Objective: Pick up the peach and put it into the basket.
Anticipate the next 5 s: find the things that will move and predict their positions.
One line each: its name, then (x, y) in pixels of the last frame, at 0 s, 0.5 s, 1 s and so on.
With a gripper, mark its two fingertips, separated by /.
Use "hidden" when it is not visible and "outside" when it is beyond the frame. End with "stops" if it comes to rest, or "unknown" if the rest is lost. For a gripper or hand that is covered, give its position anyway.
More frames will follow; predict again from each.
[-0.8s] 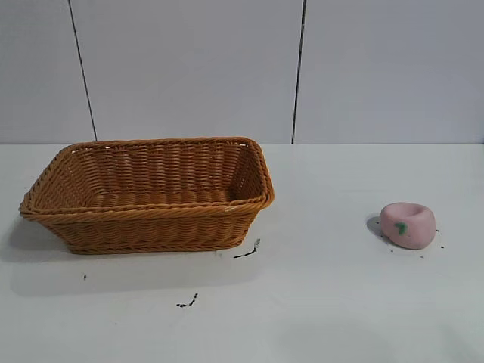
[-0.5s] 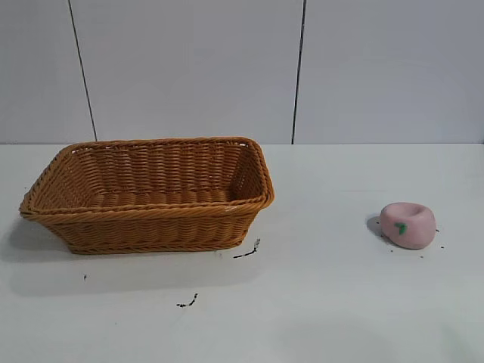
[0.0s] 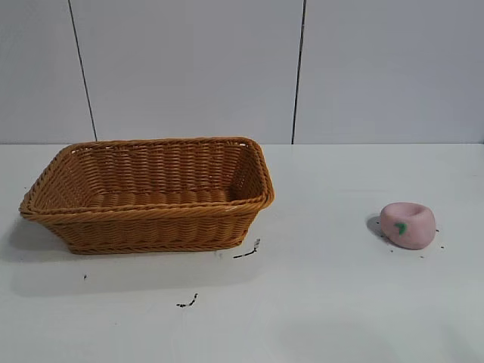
pink peach with green leaf: (408, 225) (408, 225) (408, 225) (408, 225) (408, 225) (408, 225) (402, 222) (331, 176) (259, 131) (190, 90) (185, 148)
black robot gripper: outside outside outside (394, 165)/(471, 168) (380, 204)/(453, 207) (372, 220)/(443, 223) (367, 225)/(436, 228) (306, 182)/(356, 182) (244, 139)/(276, 135) (185, 99)/(199, 92) (165, 145)/(207, 135)

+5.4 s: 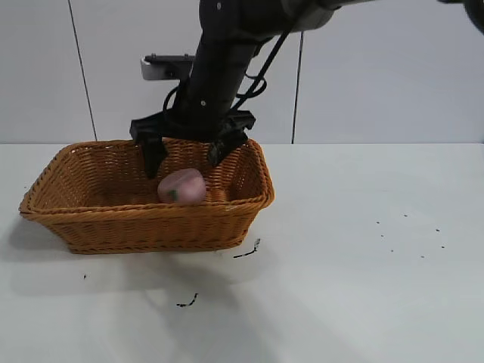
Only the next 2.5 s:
black robot gripper: (151, 178)/(213, 166) (193, 76)/(260, 72) (352, 65)/(416, 68) (380, 58)/(447, 62) outside outside

